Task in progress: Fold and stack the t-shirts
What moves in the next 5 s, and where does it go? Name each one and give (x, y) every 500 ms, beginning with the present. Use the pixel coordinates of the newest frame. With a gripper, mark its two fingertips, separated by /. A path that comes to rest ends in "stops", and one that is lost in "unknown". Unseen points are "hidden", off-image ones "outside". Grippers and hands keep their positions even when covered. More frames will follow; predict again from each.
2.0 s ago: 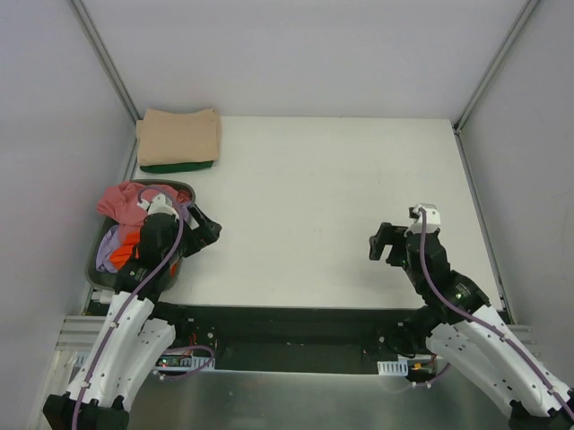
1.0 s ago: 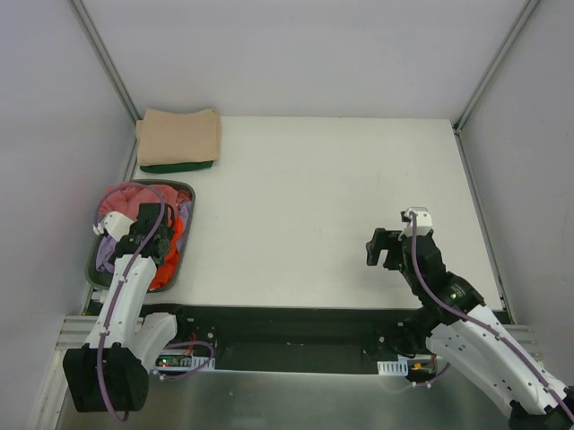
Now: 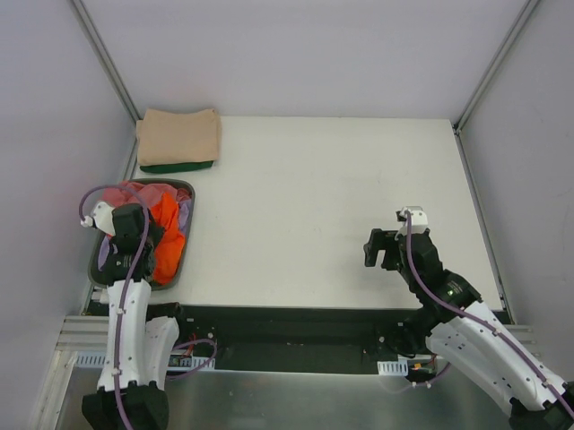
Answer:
orange t-shirt: (160, 236) (194, 213) (287, 224) (293, 220) (279, 238) (279, 238) (281, 239) (282, 238) (283, 219) (292, 227) (305, 233)
robot's left gripper: (152, 229)/(154, 227) (195, 199)/(197, 198) (285, 206)/(287, 206) (283, 198)/(292, 200) (220, 216)/(250, 209) (218, 247)/(246, 237) (234, 252)/(247, 248) (241, 239)/(241, 239) (217, 194)/(217, 194) (205, 183)/(205, 183) (222, 195)/(252, 191)
robot's right gripper: (366, 246)/(397, 245) (363, 225)/(392, 225) (356, 233)/(384, 231) (358, 233)/(386, 230) (355, 238)/(382, 232) (319, 228)/(345, 221) (286, 216)/(309, 206) (310, 212)/(311, 212) (366, 182)/(368, 181) (397, 192)/(400, 191) (374, 203)/(405, 203)

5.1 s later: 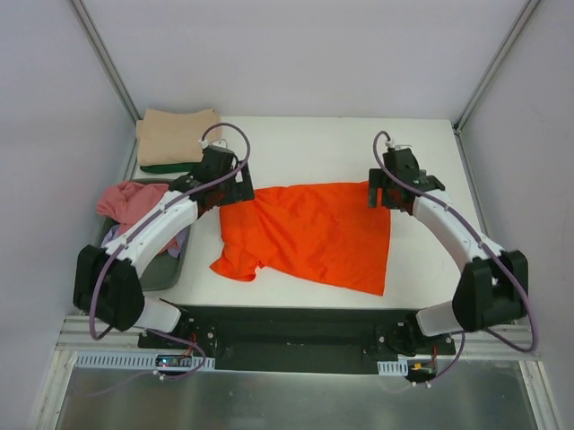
orange t-shirt: (308, 232) (308, 232) (308, 231) (315, 230) (322, 228) stops
robot's left gripper: (220, 199)/(251, 193) (211, 254)/(239, 244) (212, 262)/(239, 250) (212, 265)/(240, 252) (224, 280)/(243, 273) (238, 280)/(248, 277) (244, 274)/(244, 274) (240, 274)/(241, 274) (240, 273)/(240, 273) (240, 273)/(240, 273) (240, 256)/(241, 256)
robot's right gripper: (378, 202)/(409, 203) (354, 238)/(379, 244) (334, 250)/(357, 255) (350, 233)/(373, 243) (361, 229)/(384, 241) (365, 233)/(388, 243) (370, 243)/(394, 254) (387, 259)/(414, 274) (395, 277)/(406, 286) (397, 271)/(403, 276) (401, 260)/(401, 260)

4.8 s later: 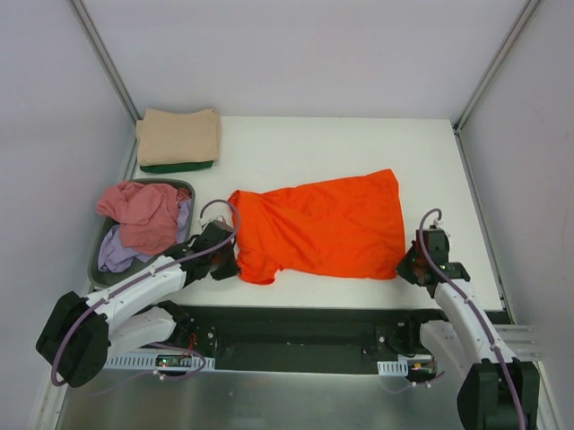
orange t-shirt: (321, 228) (319, 218) (296, 206) (294, 239) (309, 237) (305, 224) (304, 226) (303, 229) (303, 234) (304, 237) (304, 239)
robot's left gripper: (240, 271)/(240, 271) (232, 206)/(232, 206) (184, 155)/(184, 155) (126, 145)/(127, 146) (242, 117)/(243, 117) (258, 152)/(258, 152) (252, 159)/(252, 159) (243, 167)/(243, 167) (240, 188)/(240, 188) (243, 207)/(243, 207) (242, 224)/(243, 223)
robot's right gripper: (398, 269)/(398, 269) (416, 226)/(416, 226) (456, 191)/(456, 191) (488, 199)/(488, 199) (425, 181)/(425, 181) (392, 180)/(392, 180) (393, 178)/(393, 178) (397, 177)/(397, 177) (400, 178)/(400, 178) (400, 183)/(400, 183) (399, 189)/(400, 189)

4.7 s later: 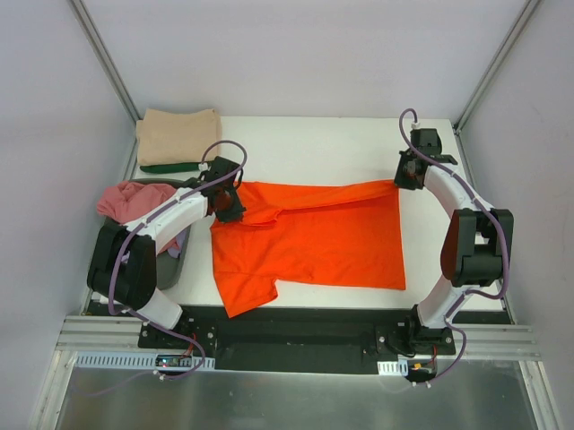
robot's left gripper: (241, 218)/(241, 218) (240, 231)/(248, 228) (232, 214)/(260, 204) (239, 209)/(266, 201) (241, 204)/(267, 196) (236, 231)/(255, 225) (242, 237)/(252, 234) (244, 230)/(254, 227) (242, 228)/(253, 224) (246, 221)/(253, 218) (244, 224)/(250, 221)
robot's right gripper: (400, 185)/(400, 185) (398, 194)/(406, 196) (377, 187)/(403, 196) (361, 195)/(384, 205) (367, 193)/(391, 203) (380, 200)/(406, 209) (386, 201)/(411, 211) (384, 205)/(409, 215) stops

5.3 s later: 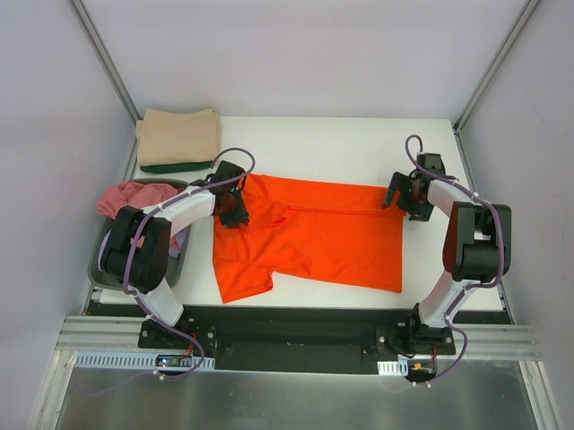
robot's left gripper: (241, 225)/(247, 223) (240, 229)/(242, 228) (242, 228)/(245, 227) (245, 223)/(246, 223) (244, 219)/(244, 219) (241, 216)/(242, 216) (240, 215)/(240, 215) (239, 214)/(240, 213) (239, 213)/(240, 213) (235, 200)/(235, 200) (231, 213)/(231, 213)
robot's right gripper: (385, 207)/(411, 217) (386, 207)/(411, 217) (386, 207)/(411, 217) (386, 207)/(411, 218) (391, 211)/(408, 218) (399, 213)/(406, 216) (399, 214)/(404, 216) (400, 209)/(405, 211) (403, 209)/(403, 209) (407, 213)/(407, 213) (404, 222)/(405, 223)

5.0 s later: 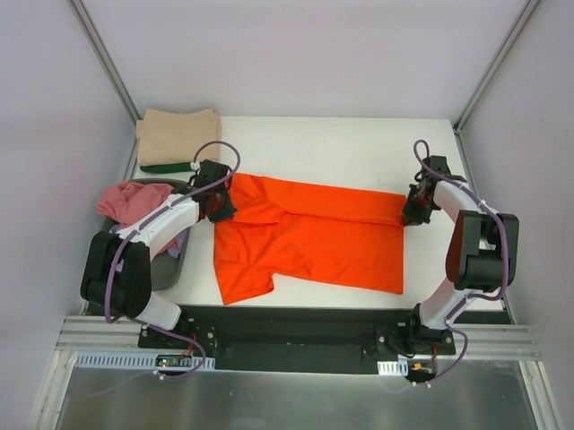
orange t-shirt: (304, 236) (304, 236) (304, 230) (304, 220) (304, 216) (303, 213) (303, 213) (303, 215) stops
robot's left gripper: (231, 215)/(231, 215) (223, 221)/(251, 212) (245, 216)/(272, 209) (245, 193)/(270, 184) (228, 249)/(255, 242) (222, 276)/(235, 269) (228, 271)/(232, 268) (231, 271)/(232, 271) (230, 272)/(231, 272) (230, 273)/(231, 272) (228, 278)/(228, 277)
robot's right gripper: (403, 223)/(405, 223) (388, 206)/(413, 218) (370, 208)/(392, 221) (375, 181)/(397, 192) (388, 232)/(414, 245) (381, 246)/(403, 261) (382, 248)/(403, 263) (382, 251)/(404, 268) (384, 261)/(399, 273) (390, 261)/(396, 266) (393, 266)/(393, 266)

